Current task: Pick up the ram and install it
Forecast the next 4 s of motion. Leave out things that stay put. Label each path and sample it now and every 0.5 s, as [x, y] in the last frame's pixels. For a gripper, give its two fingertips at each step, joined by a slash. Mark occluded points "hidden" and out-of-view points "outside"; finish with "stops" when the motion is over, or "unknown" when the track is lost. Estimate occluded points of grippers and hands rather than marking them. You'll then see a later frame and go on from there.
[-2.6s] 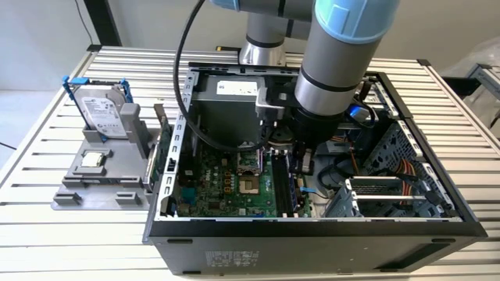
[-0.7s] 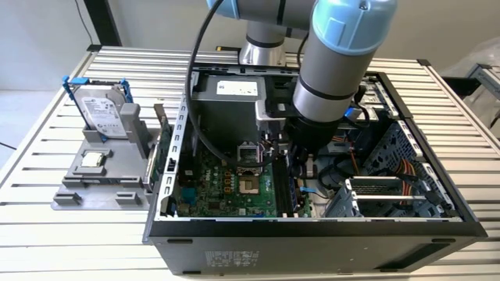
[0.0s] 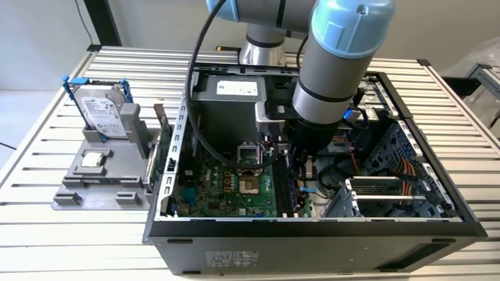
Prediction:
gripper: [292, 175]/[292, 175] [292, 176]/[292, 176] [291, 177]/[291, 177] [292, 176]/[292, 176] [294, 170]/[294, 170] [295, 166]/[295, 166] [297, 161]/[297, 161] [298, 157]/[298, 157] [299, 155]/[299, 155]

